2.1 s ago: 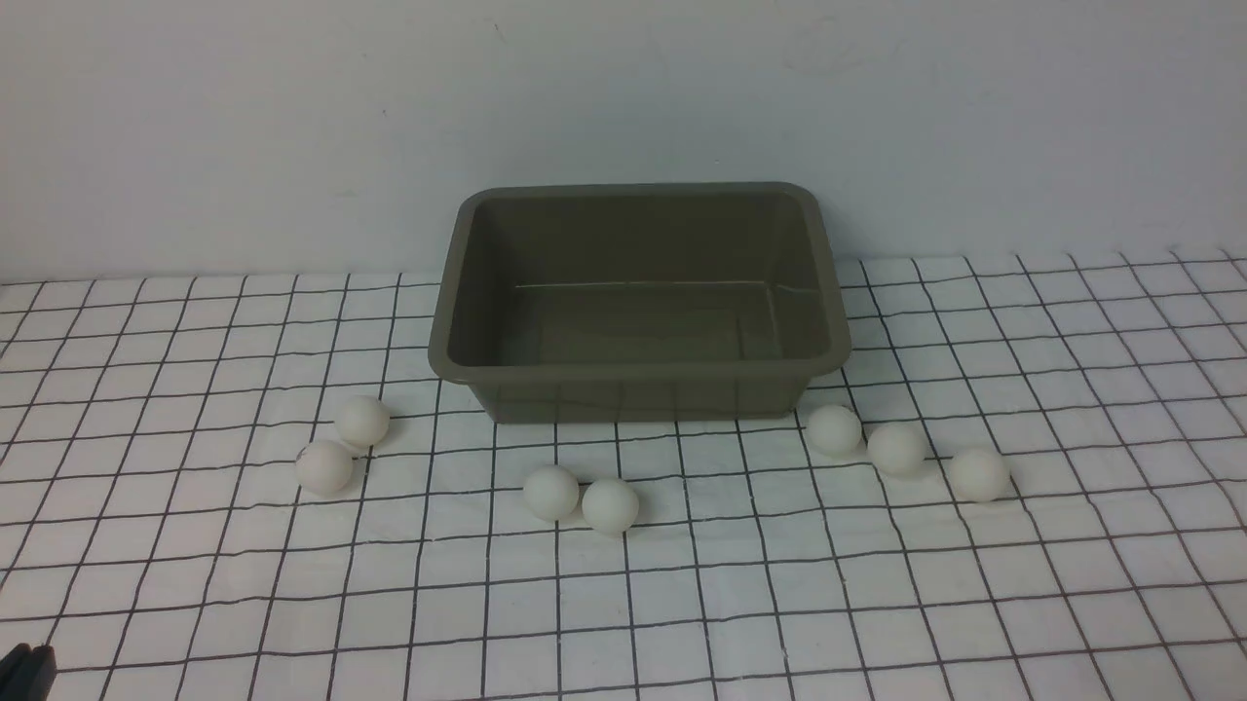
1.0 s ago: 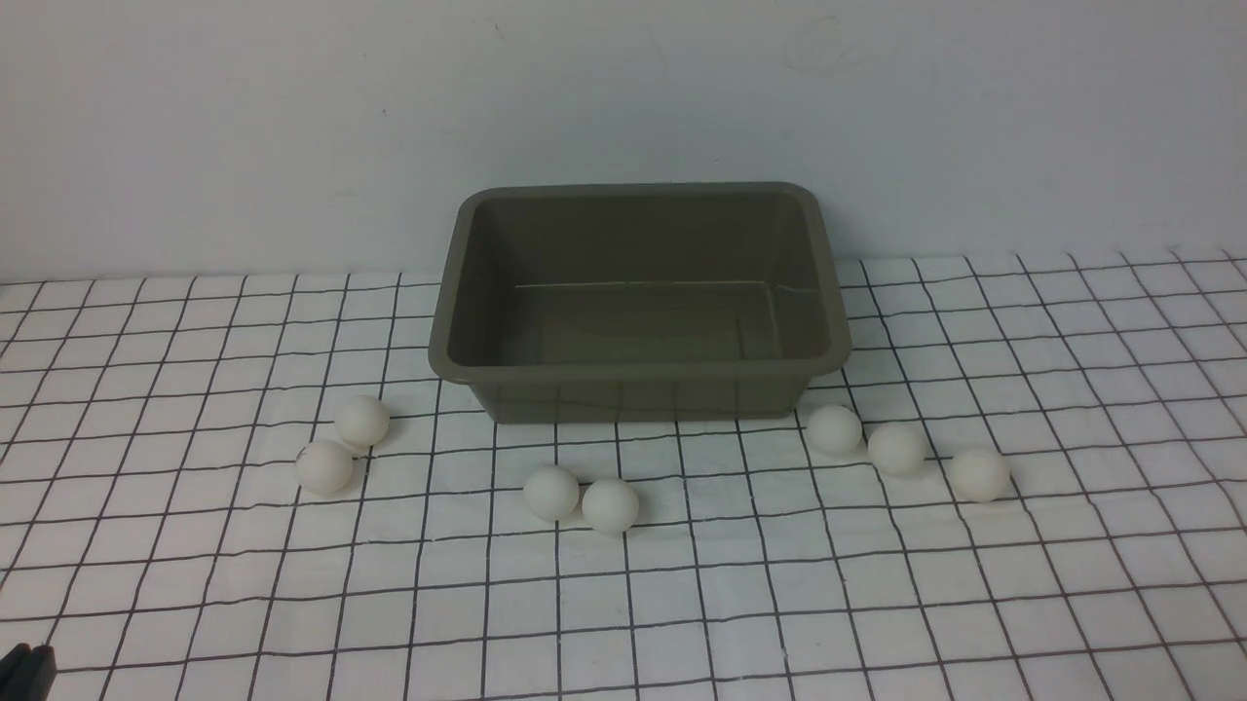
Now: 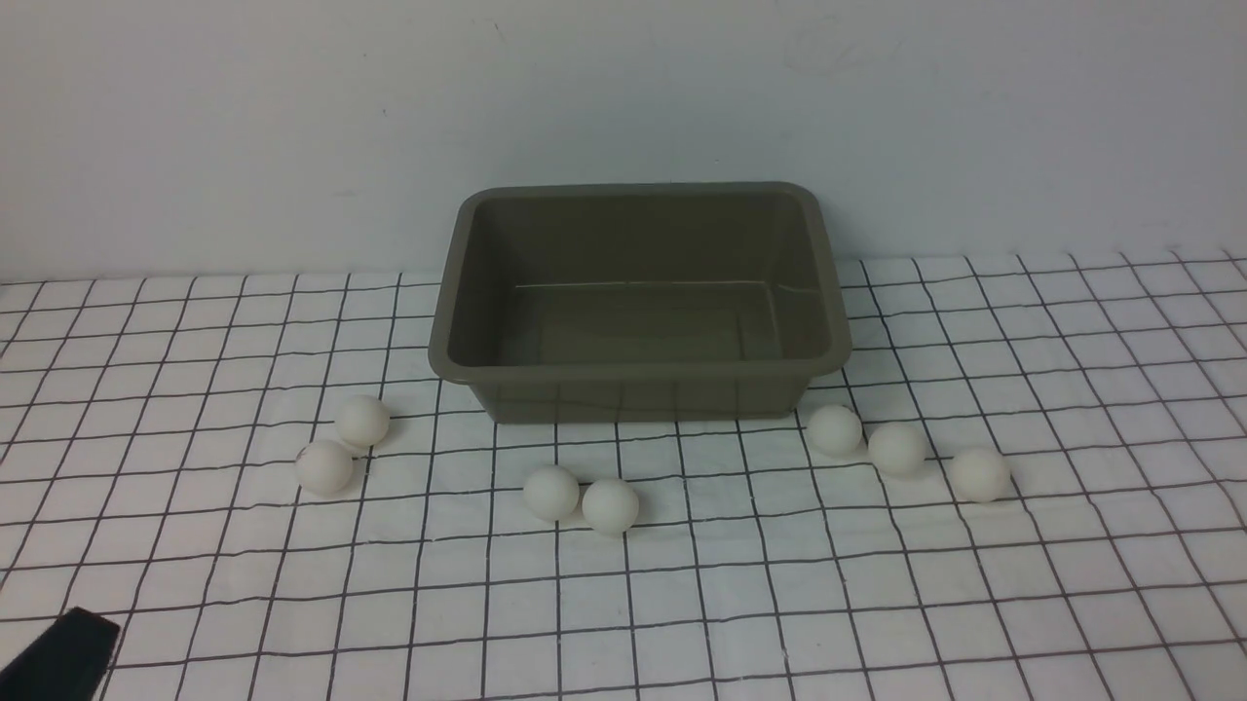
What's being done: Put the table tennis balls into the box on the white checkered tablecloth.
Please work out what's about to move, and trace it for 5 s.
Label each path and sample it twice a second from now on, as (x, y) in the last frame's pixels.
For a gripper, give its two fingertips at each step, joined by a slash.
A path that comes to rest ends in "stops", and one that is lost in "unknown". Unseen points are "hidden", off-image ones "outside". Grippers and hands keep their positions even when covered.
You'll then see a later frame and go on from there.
white table tennis ball: (978, 473) (978, 473) (978, 473) (978, 473) (978, 473) (978, 473) (988, 460) (873, 369) (748, 293) (723, 331) (666, 382)
robot's left gripper: (64, 619)/(64, 619) (1, 564)/(1, 564) (232, 525)/(232, 525) (238, 473)/(239, 473) (234, 475)/(234, 475) (233, 475)/(234, 475) (233, 475)/(234, 475) (233, 475)/(234, 475) (233, 481)/(234, 481) (232, 491)/(232, 492) (232, 491)/(232, 492)
robot's right gripper: outside outside (1151, 402)/(1152, 402) (995, 401)/(1039, 387) (957, 453)/(1029, 430) (947, 480)/(1017, 459) (958, 465)/(1002, 452) (899, 280)/(945, 266) (712, 305)/(753, 289) (722, 224)/(783, 193) (932, 214)/(1004, 169)

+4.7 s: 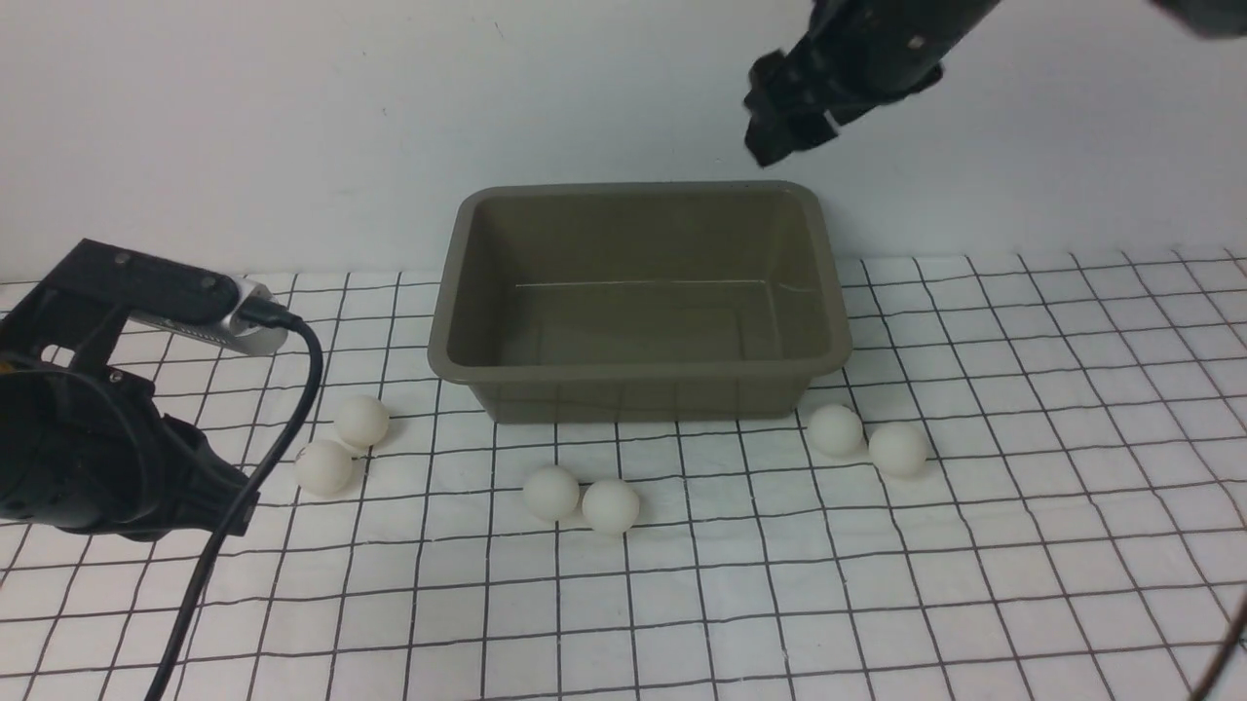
white table tennis ball: hidden (666, 382) (677, 382) (692, 382) (690, 381) (682, 379) (678, 378) (680, 378) hidden (511, 372) (511, 364)
white table tennis ball: (896, 448) (896, 448) (896, 448) (896, 448) (917, 442) (918, 337) (834, 216) (749, 297) (757, 330) (754, 289) (754, 276)
robot's right gripper: (778, 135)/(847, 99) (936, 340)/(1000, 294) (898, 435)/(952, 394) (873, 459)/(922, 419) (872, 468)/(907, 437) (952, 380)/(994, 353) (738, 213)/(782, 194) (695, 294)/(740, 275) (751, 146)/(818, 113) (883, 375)/(948, 336) (860, 469)/(914, 426)

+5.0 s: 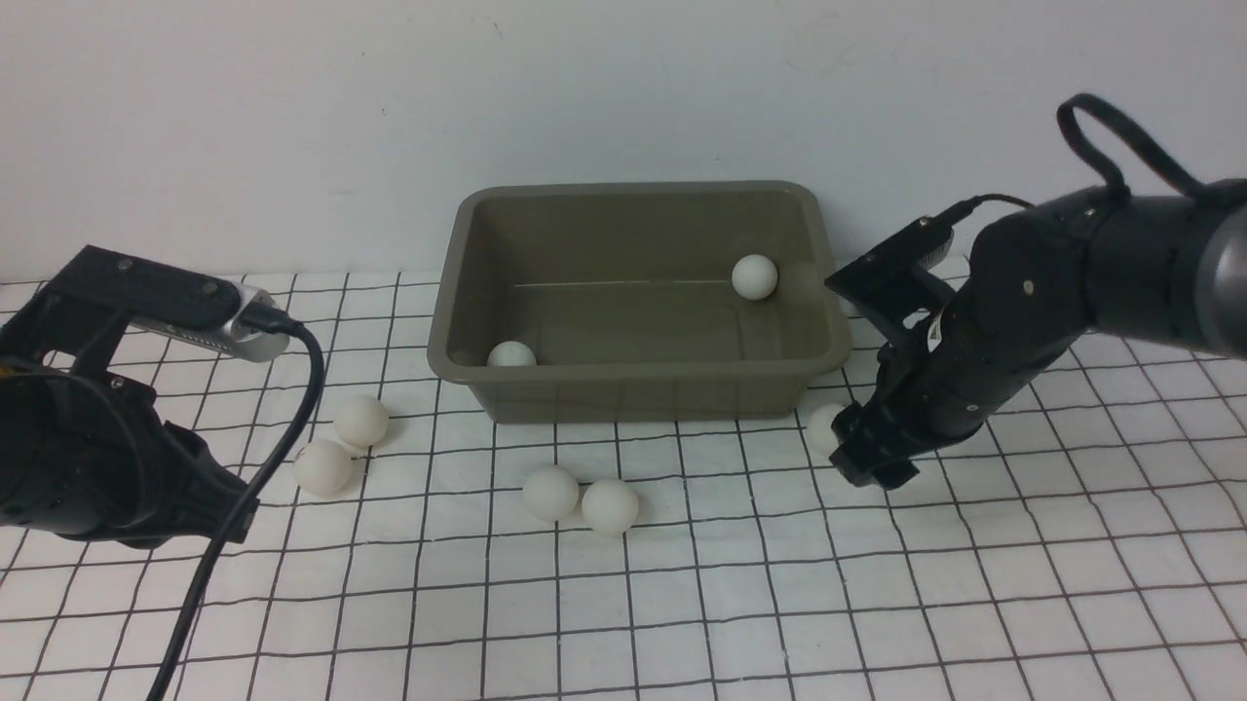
white table tennis ball: (511, 364) (514, 360) (521, 351) stops
white table tennis ball: (834, 430) hidden hidden hidden hidden hidden hidden hidden (726, 322) stops
robot's left gripper: (232, 500)/(233, 501) (232, 501)/(233, 501) (232, 501)/(233, 501) (232, 502)/(233, 502) (232, 502)/(233, 502) (232, 502)/(233, 502) (232, 502)/(233, 502) (232, 499)/(233, 499) (242, 453)/(265, 459) (266, 428)/(329, 442) (299, 446)/(360, 462)
robot's right gripper: (860, 469)/(914, 426) (827, 444)/(879, 403) (811, 450)/(862, 410) (812, 449)/(849, 421) (862, 492)/(901, 465) (882, 323)/(932, 295) (744, 234)/(787, 215) (713, 241)/(768, 220) (844, 106)/(880, 87) outside outside

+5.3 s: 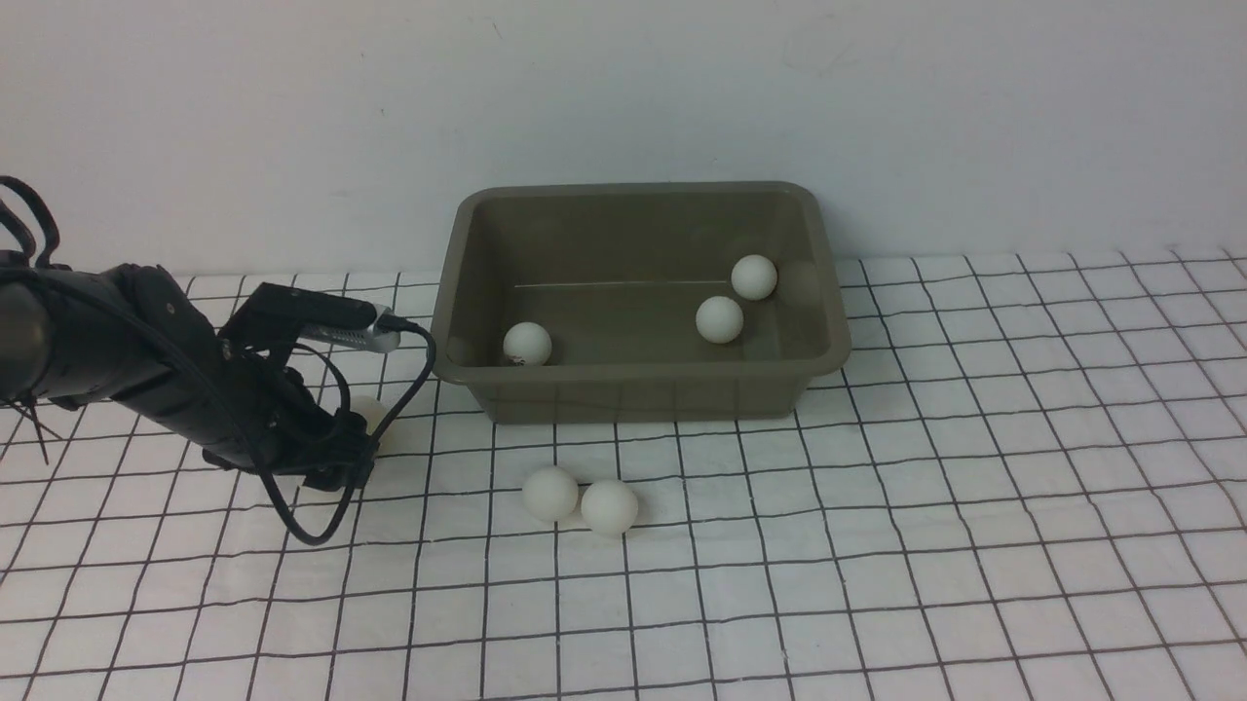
white table tennis ball: (528, 345) (528, 345) (528, 345) (529, 351) (525, 365) (510, 371) (509, 373) (509, 376) (509, 379) hidden hidden
white table tennis ball: hidden hidden hidden hidden (653, 281) (696, 280) (686, 284) stops
white table tennis ball: (361, 421) (361, 421) (361, 421) (361, 421) (361, 421) (361, 421) (361, 421) (351, 417) (334, 411) hidden hidden
robot's left gripper: (308, 458)/(364, 471) (306, 446)/(350, 456) (469, 258)/(512, 273) (527, 236)/(571, 252) (487, 231)/(545, 262) (292, 300)/(349, 319) (334, 391)/(386, 405) (342, 413)/(393, 425) (334, 420)/(374, 428) (370, 245)/(415, 257) (550, 246)/(589, 271)

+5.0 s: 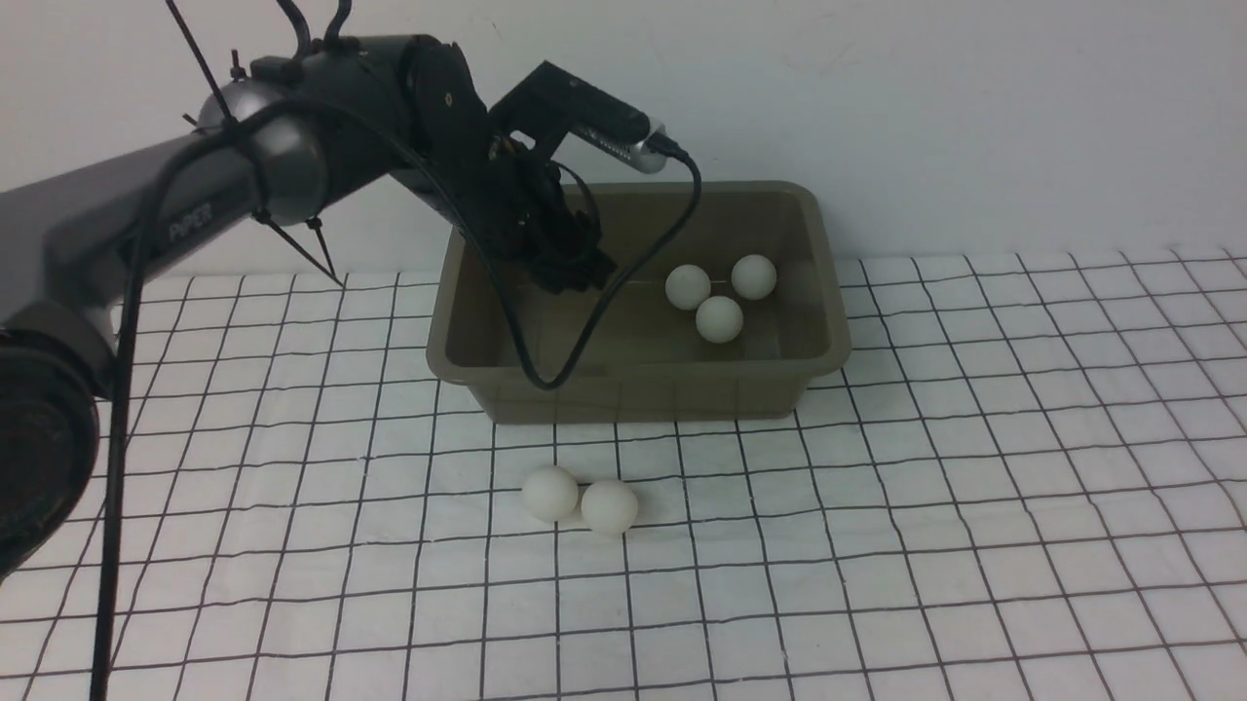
white table tennis ball: (754, 276) (754, 276) (754, 276) (754, 276) (754, 276) (755, 283) (757, 290) (758, 298) hidden (762, 346) (762, 333)
white table tennis ball: (719, 319) (719, 319) (719, 319) (719, 319) (719, 319) (716, 331) (713, 346) (709, 360) hidden (682, 380) hidden
white table tennis ball: hidden (578, 347) hidden hidden (657, 288) stops
white table tennis ball: (610, 506) (610, 506) (610, 506) (610, 506) (610, 506) (604, 503) (596, 499) (588, 495) (580, 472) (626, 272) (639, 300)
white table tennis ball: (551, 493) (551, 493) (551, 493) (551, 493) (551, 493) (546, 492) (540, 490) (534, 489) (523, 479) stops
robot's left gripper: (549, 255)/(590, 281) (482, 254)/(536, 290) (510, 416)/(559, 454) (598, 449)/(631, 500) (609, 461)/(642, 509) (610, 475)/(641, 523) (617, 479)/(638, 513) (599, 448)/(622, 482) (615, 325)/(643, 359) (642, 220)/(669, 253) (616, 230)/(653, 273)

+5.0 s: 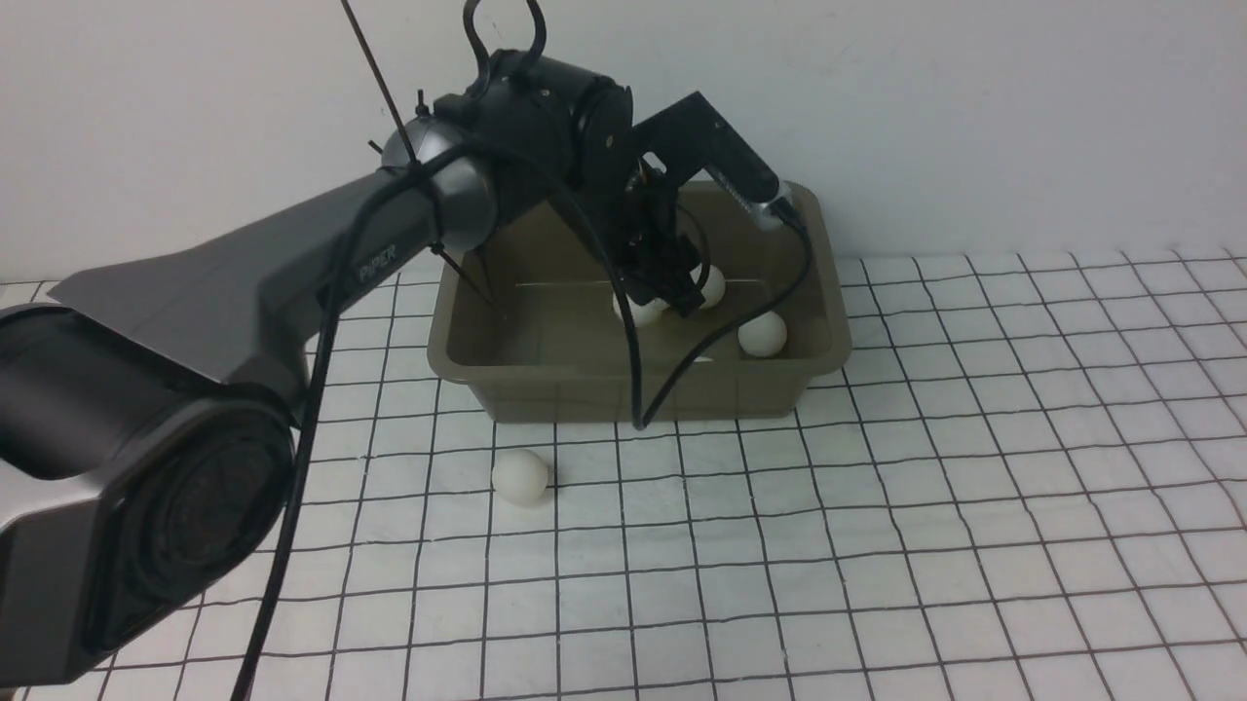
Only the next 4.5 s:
white table tennis ball: (762, 333) (754, 308) (760, 308) (754, 318) stops
white table tennis ball: (639, 300) (633, 356) stops
robot's left gripper: (616, 230)/(653, 273) (441, 251)/(469, 264) (431, 456)/(462, 461) (455, 481)/(493, 493) (468, 457)/(523, 479) (505, 444)/(559, 471) (503, 463)/(555, 490) (510, 466)/(560, 490) (520, 511)/(556, 527) (462, 398)/(504, 420)

